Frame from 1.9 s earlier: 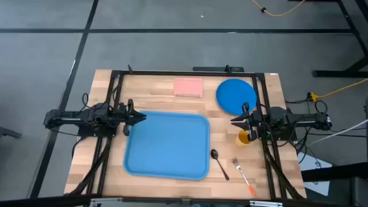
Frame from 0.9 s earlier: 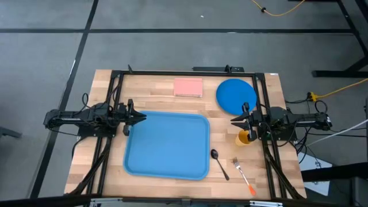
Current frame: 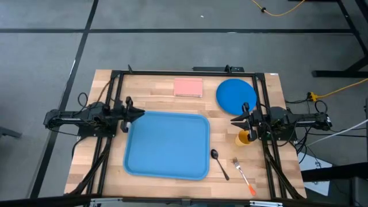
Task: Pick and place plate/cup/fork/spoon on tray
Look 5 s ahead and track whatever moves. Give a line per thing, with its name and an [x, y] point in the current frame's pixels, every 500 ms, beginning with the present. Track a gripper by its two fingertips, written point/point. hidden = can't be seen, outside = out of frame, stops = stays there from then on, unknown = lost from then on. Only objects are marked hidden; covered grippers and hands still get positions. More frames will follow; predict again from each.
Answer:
robot's right gripper: [232, 123]/[231, 121] [242, 115]/[241, 112] [254, 106]/[253, 103] [254, 118]/[254, 116] [251, 130]/[251, 128] [245, 136]/[245, 134] [243, 136]/[243, 135] [244, 136]/[243, 135] [244, 137]/[243, 133] [245, 132]/[244, 128] [244, 132]/[243, 128]

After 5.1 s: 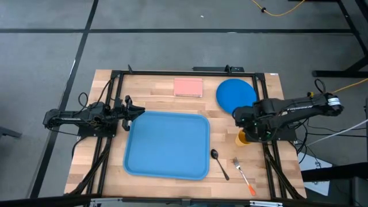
yellow cup: [244, 138] [244, 137] [233, 133] [208, 126] [200, 128] [198, 129] [197, 127] [195, 125] [195, 125] [195, 125] [192, 126]
robot's right gripper: [243, 132]/[242, 128] [242, 133]/[241, 131] [234, 126]/[234, 126] [206, 118]/[206, 118] [198, 123]/[198, 122] [198, 124]/[198, 123] [198, 124]/[197, 121] [197, 120]/[197, 116] [214, 120]/[215, 117] [207, 126]/[208, 123] [199, 129]/[200, 126]

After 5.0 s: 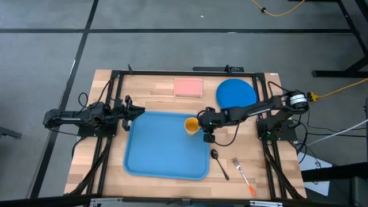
yellow cup: [192, 126] [184, 126] [175, 127] [165, 128] [158, 128] [155, 129] [153, 129] [153, 129] [152, 128] [151, 127] [150, 125]
robot's right gripper: [199, 129]/[200, 126] [190, 129]/[190, 125] [188, 129]/[188, 126] [176, 130]/[176, 127] [164, 132]/[163, 129] [165, 133]/[165, 130] [167, 143]/[166, 140] [163, 141]/[162, 138] [158, 138]/[157, 135] [157, 134]/[156, 131] [171, 133]/[171, 130]

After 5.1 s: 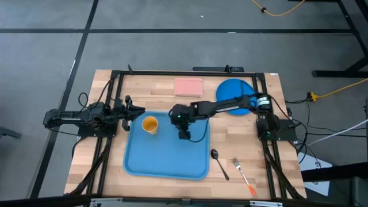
round blue plate: [236, 97] [236, 97] [236, 97] [236, 97] [236, 97] [234, 97] [229, 97] [209, 109] [194, 132] [185, 147] [177, 147]
robot's right gripper: [176, 128]/[175, 125] [217, 121]/[217, 118] [231, 111]/[232, 108] [229, 113]/[230, 110] [228, 114]/[229, 110] [227, 112]/[229, 109] [222, 110]/[222, 110] [213, 123]/[213, 123] [207, 147]/[207, 147] [200, 158]/[200, 158] [193, 159]/[193, 159]

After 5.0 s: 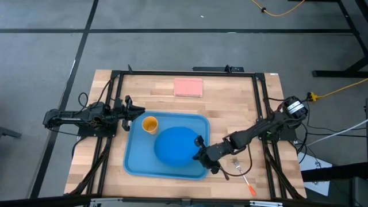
robot's right gripper: [193, 159]/[193, 159] [190, 160]/[190, 160] [189, 159]/[189, 159] [188, 161]/[186, 158] [186, 156]/[184, 153] [177, 141]/[176, 137] [161, 132]/[161, 128] [157, 128]/[157, 124] [154, 129]/[154, 126] [153, 129]/[152, 125] [163, 128]/[163, 125]

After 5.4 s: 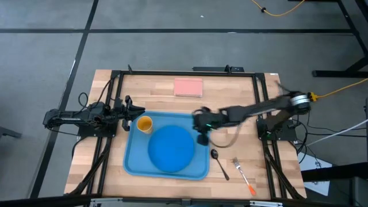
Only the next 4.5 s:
fork with orange handle: [244, 176] [244, 176] [244, 176] [244, 176] [244, 176] [244, 176] [243, 176] [239, 172] [215, 159] [201, 151]
robot's right gripper: [192, 129]/[192, 128] [224, 140]/[225, 140] [240, 153]/[241, 152] [244, 166]/[246, 165] [245, 174]/[248, 172] [242, 175]/[245, 173] [240, 174]/[243, 173] [236, 171]/[236, 171] [217, 154]/[217, 154] [201, 146]/[201, 146]

